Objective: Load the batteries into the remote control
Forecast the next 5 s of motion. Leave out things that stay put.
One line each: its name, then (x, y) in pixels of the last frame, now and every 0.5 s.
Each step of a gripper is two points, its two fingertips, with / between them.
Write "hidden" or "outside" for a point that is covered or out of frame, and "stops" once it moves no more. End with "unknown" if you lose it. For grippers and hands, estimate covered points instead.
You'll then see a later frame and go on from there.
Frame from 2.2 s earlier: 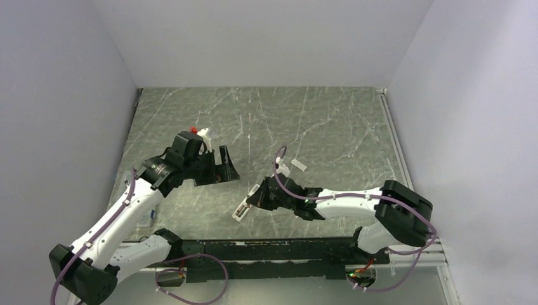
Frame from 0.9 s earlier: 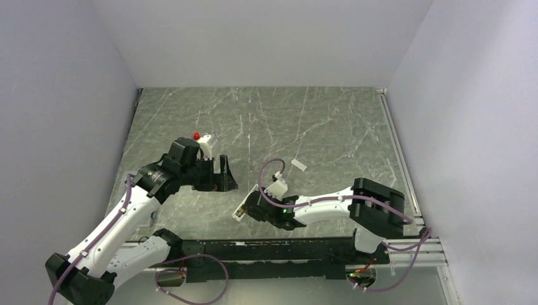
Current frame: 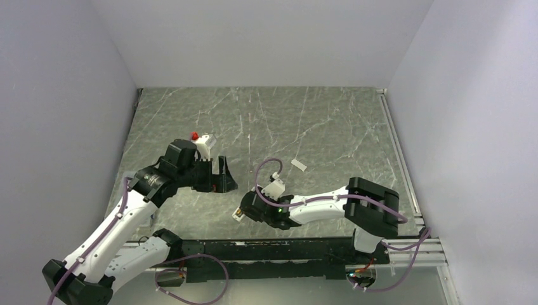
robot's left gripper: (216, 184)/(237, 185) (216, 185)/(236, 186) (216, 188)/(237, 188) (218, 206)/(238, 198) (224, 221)/(240, 206) (230, 223)/(243, 206) (233, 221)/(242, 207) stops
robot's right gripper: (241, 206)/(244, 208) (243, 206)/(246, 207) (243, 200)/(247, 201) (250, 192)/(254, 192) (251, 197)/(255, 196) (250, 200)/(254, 199) (247, 200)/(249, 200) (245, 200)/(247, 200) stops

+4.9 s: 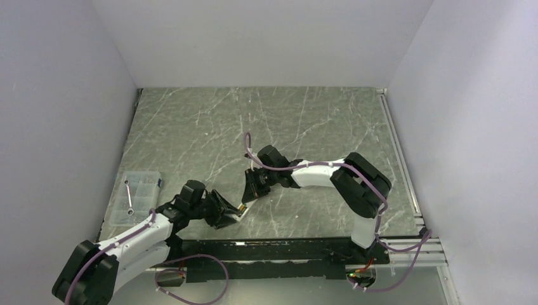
robot's left gripper: (235, 220)/(240, 211) (235, 220)/(240, 211) (234, 220)/(240, 212) (234, 220)/(240, 212) (234, 221)/(240, 212) (234, 220)/(240, 212) (232, 222)/(238, 214) (229, 218)/(237, 210) (224, 213)/(232, 207) (227, 212)/(235, 207) (236, 207)/(239, 205)
robot's right gripper: (242, 201)/(244, 201) (242, 203)/(243, 203) (241, 204)/(242, 204) (241, 205)/(242, 205) (241, 205)/(242, 205) (243, 205)/(244, 205) (246, 205)/(246, 205) (255, 201)/(257, 200) (266, 202)/(268, 201) (262, 204)/(264, 204) (258, 199)/(260, 199)

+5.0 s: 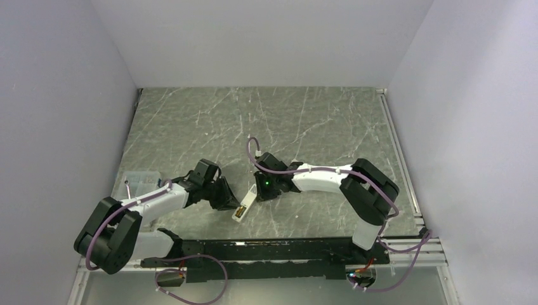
robot's left gripper: (236, 207)/(240, 205) (239, 207)/(240, 205) (239, 211)/(244, 208) (242, 207)/(247, 202) (239, 202)/(250, 195) (236, 204)/(253, 195) (238, 202)/(255, 195) (238, 202)/(254, 195) (238, 201)/(253, 194) (237, 202)/(252, 194) (234, 200)/(249, 191)
robot's right gripper: (258, 199)/(259, 199) (254, 197)/(256, 197) (249, 195)/(250, 195) (251, 191)/(252, 191) (264, 174)/(270, 172) (281, 165)/(298, 158) (295, 164)/(311, 156) (297, 171)/(310, 165) (298, 171)/(306, 166) (298, 171)/(303, 168) (296, 176)/(301, 174)

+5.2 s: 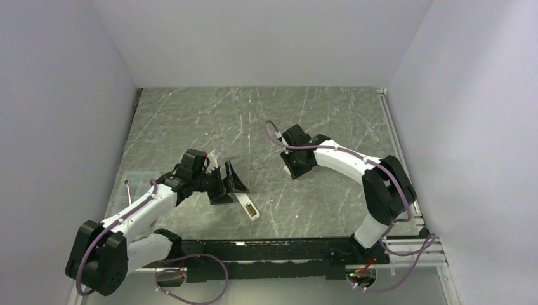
white battery cover: (289, 172) (281, 186) (278, 196) (275, 203) (272, 207) (269, 209) (264, 208) (261, 210) stops
robot's left gripper: (233, 200)/(248, 191) (228, 185)/(244, 176) (232, 182)/(247, 172) (233, 186)/(248, 176) (233, 189)/(248, 180) (231, 197)/(246, 187) (229, 198)/(245, 188) (226, 200)/(242, 191) stops
robot's right gripper: (294, 177)/(298, 175) (286, 191)/(291, 188) (284, 202)/(288, 199) (281, 208)/(285, 205) (279, 211)/(283, 207) (276, 218)/(280, 214) (272, 216)/(276, 212) (271, 217)/(274, 213) stops

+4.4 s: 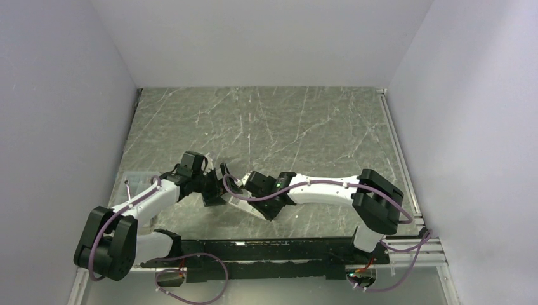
robot's left gripper: (225, 202)/(241, 192) (225, 202)/(241, 192) (225, 202)/(241, 192) (225, 202)/(241, 192) (225, 202)/(241, 193) (225, 203)/(241, 193) (225, 203)/(241, 193) (225, 203)/(240, 195) (229, 201)/(237, 197) (232, 199)/(235, 198) (233, 202)/(235, 201)
robot's right gripper: (268, 217)/(271, 213) (267, 217)/(271, 212) (265, 218)/(271, 210) (262, 212)/(269, 205) (260, 208)/(260, 208) (259, 210)/(259, 209) (258, 209)/(258, 209) (258, 204)/(260, 202) (268, 213)/(273, 211) (268, 214)/(274, 212) (272, 213)/(278, 212)

